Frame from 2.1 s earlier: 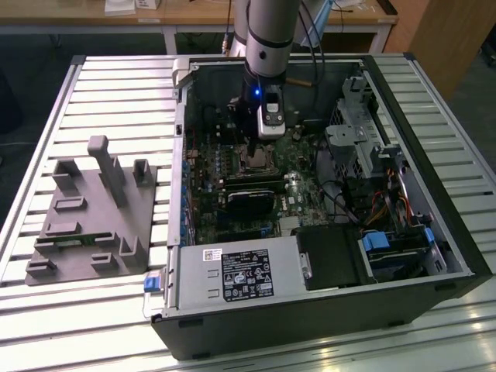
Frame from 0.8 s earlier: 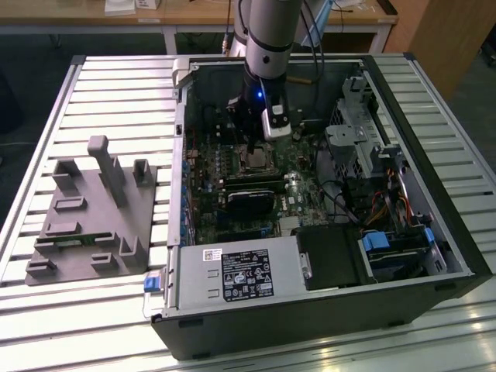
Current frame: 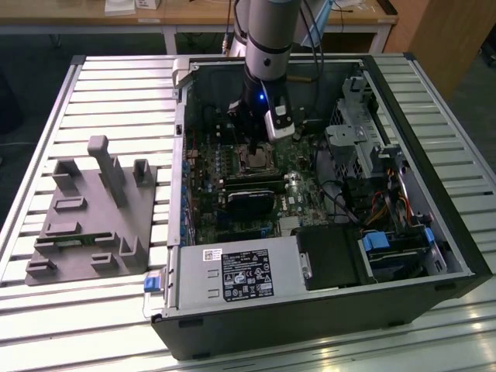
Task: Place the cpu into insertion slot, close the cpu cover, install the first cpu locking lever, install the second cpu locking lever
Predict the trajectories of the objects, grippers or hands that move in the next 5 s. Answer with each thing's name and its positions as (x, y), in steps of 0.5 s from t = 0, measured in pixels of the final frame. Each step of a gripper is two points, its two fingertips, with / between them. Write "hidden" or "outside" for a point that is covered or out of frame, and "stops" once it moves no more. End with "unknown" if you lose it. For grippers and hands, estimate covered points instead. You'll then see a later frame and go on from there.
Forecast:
black robot gripper: (254, 152)/(252, 156) (256, 153)/(253, 156) (258, 154)/(255, 157) (259, 154)/(256, 157) (258, 155)/(255, 158) (256, 155)/(253, 158) (254, 155)/(251, 158) (252, 156)/(248, 159) (250, 156)/(247, 159) stops

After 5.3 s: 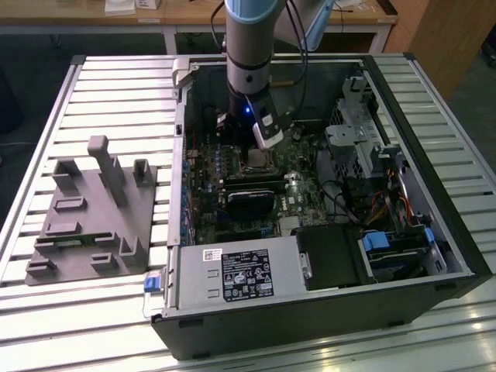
black robot gripper: (246, 160)/(243, 163) (247, 160)/(244, 163) (247, 160)/(244, 163) (247, 160)/(244, 163) (247, 160)/(244, 164) (247, 159)/(244, 162) (247, 157)/(244, 160) (248, 153)/(244, 156) (248, 149)/(245, 152) (251, 149)/(248, 152) (254, 149)/(251, 152)

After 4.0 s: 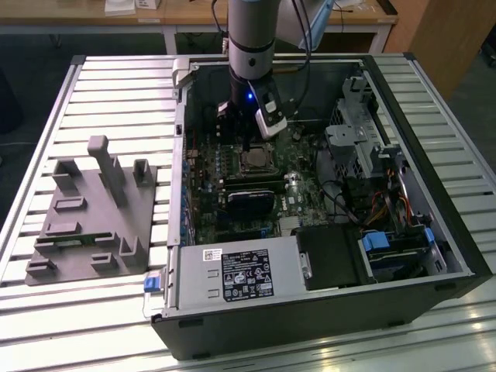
black robot gripper: (248, 149)/(245, 152) (251, 149)/(248, 152) (254, 149)/(251, 152) (257, 149)/(254, 152) (260, 150)/(257, 153) (260, 147)/(257, 150) (260, 145)/(257, 148) (260, 142)/(257, 146) (260, 141)/(257, 144) stops

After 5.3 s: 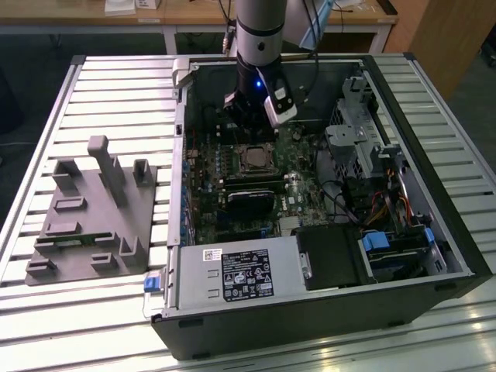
black robot gripper: (254, 140)/(251, 143) (248, 140)/(245, 143) (243, 140)/(239, 143) (239, 141)/(236, 144) (235, 141)/(232, 144) (231, 141)/(228, 144) (227, 141)/(224, 144) stops

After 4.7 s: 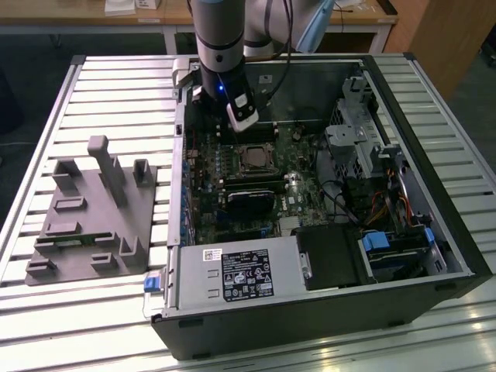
metal CPU locking lever: (236, 136) (236, 136) (236, 136) (237, 135) (238, 135) (244, 137) (250, 139) stops
black robot gripper: (223, 143)/(220, 146) (225, 143)/(222, 146) (228, 143)/(225, 146) (230, 143)/(227, 146) (233, 143)/(230, 146) (238, 143)/(235, 146) (244, 143)/(241, 146) stops

